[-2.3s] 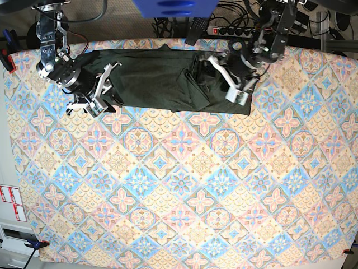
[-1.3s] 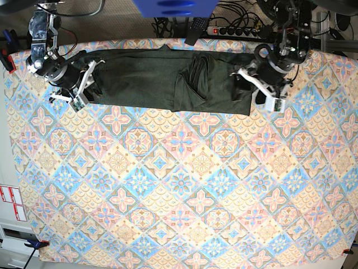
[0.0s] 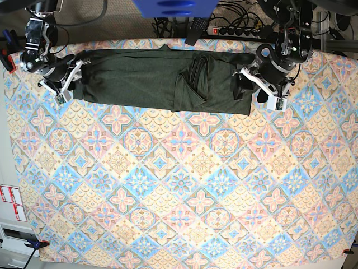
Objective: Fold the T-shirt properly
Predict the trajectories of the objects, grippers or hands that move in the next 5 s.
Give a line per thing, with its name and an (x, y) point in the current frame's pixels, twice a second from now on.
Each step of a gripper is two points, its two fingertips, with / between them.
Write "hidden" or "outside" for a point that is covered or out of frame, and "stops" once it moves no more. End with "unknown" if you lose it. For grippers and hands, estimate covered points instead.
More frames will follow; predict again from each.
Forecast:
dark green T-shirt: (167, 81) (167, 81) (167, 81) (167, 81) (167, 81) (167, 81) (168, 81) (167, 86) (169, 87) (180, 85) (191, 84)
robot's left gripper: (253, 97)/(234, 94) (253, 97)/(234, 93) (253, 97)/(233, 93) (253, 97)/(233, 94) (253, 98)/(233, 95) (253, 102)/(233, 98) (253, 101)/(233, 98) (250, 101)/(230, 98) (248, 101)/(234, 99) (274, 102)/(265, 102) (282, 100)/(274, 101)
robot's right gripper: (86, 76)/(75, 80) (90, 73)/(71, 81) (80, 72)/(61, 78) (89, 72)/(69, 78) (92, 73)/(77, 77) (89, 71)/(82, 73) (93, 73)/(92, 73) (84, 94)/(82, 94) (92, 104)/(90, 105) (128, 107)/(126, 108) (166, 94)/(165, 96)

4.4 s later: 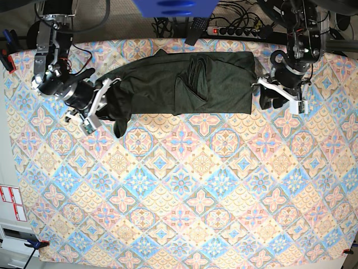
dark green T-shirt: (178, 86) (189, 85) (203, 84) (208, 83) stops
robot's left gripper: (270, 102)/(260, 103) (282, 100)/(274, 101) (287, 99)/(279, 100) (291, 96)/(283, 97) (290, 96)/(282, 97) (287, 96)/(279, 97) (272, 94)/(263, 95) (286, 99)/(278, 101) (271, 102)/(263, 103) (231, 109)/(223, 108) (230, 80)/(222, 78)
robot's right gripper: (119, 109)/(118, 110) (158, 94)/(156, 95) (197, 97)/(197, 99) (223, 91)/(222, 93) (240, 96)/(240, 97) (234, 93)/(232, 101) (200, 113)/(196, 119) (219, 70)/(217, 76) (227, 88)/(225, 94) (183, 121)/(180, 126) (184, 119)/(180, 124)

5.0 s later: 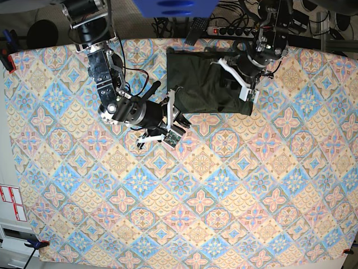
dark green T-shirt: (210, 82) (211, 81) (213, 82) (213, 82) (213, 82) (213, 82) (212, 82) (205, 93) (197, 104) (196, 109) (198, 110)
robot's left gripper: (230, 80)/(222, 78) (243, 62)/(235, 59) (262, 69)/(253, 68) (260, 69)/(252, 68) (249, 55)/(249, 55) (231, 50)/(231, 50) (232, 57)/(232, 57) (233, 83)/(233, 83) (224, 113)/(224, 113) (226, 123)/(226, 123) (276, 132)/(276, 132)
robot's right gripper: (184, 119)/(180, 124) (184, 118)/(180, 124) (184, 118)/(180, 123) (196, 100)/(193, 106) (194, 102)/(193, 104) (189, 111)/(188, 113) (192, 103)/(191, 105) (174, 95)/(173, 97) (162, 86)/(160, 88) (157, 97)/(156, 99) (185, 97)/(184, 99)

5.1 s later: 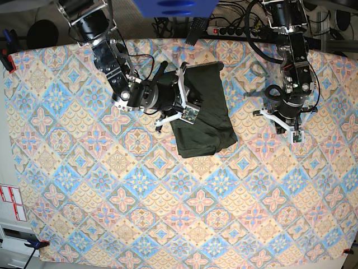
dark green T-shirt: (198, 110) (198, 110) (195, 111) (180, 115) (154, 120) (125, 126) (112, 129) (104, 132) (101, 133) (95, 135) (92, 136)
robot's left gripper: (276, 129)/(276, 129) (271, 113)/(270, 113) (269, 111)/(269, 111) stops
robot's right gripper: (193, 98)/(192, 101) (217, 102)/(216, 104) (217, 95)/(216, 97) (200, 103)/(199, 105) (170, 114)/(169, 116) (139, 123)/(138, 124) (124, 131)/(123, 133) (136, 104)/(135, 106) (133, 103)/(131, 104) (113, 106)/(112, 108) (113, 107)/(111, 109)

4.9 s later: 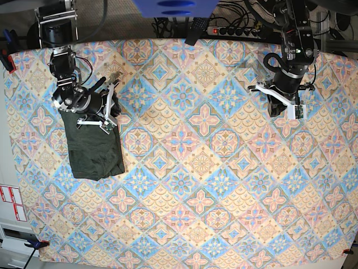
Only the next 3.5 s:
robot's left gripper: (268, 111)/(268, 111) (268, 104)/(268, 104) (268, 65)/(267, 65) (265, 29)/(264, 29) (256, 10)/(256, 10) (237, 4)/(237, 4) outside (223, 4)/(223, 4)
robot's right gripper: (113, 106)/(112, 108) (118, 107)/(117, 109) (93, 68)/(92, 69) (79, 40)/(78, 41) (91, 5)/(90, 5) outside outside (134, 5)/(133, 4)

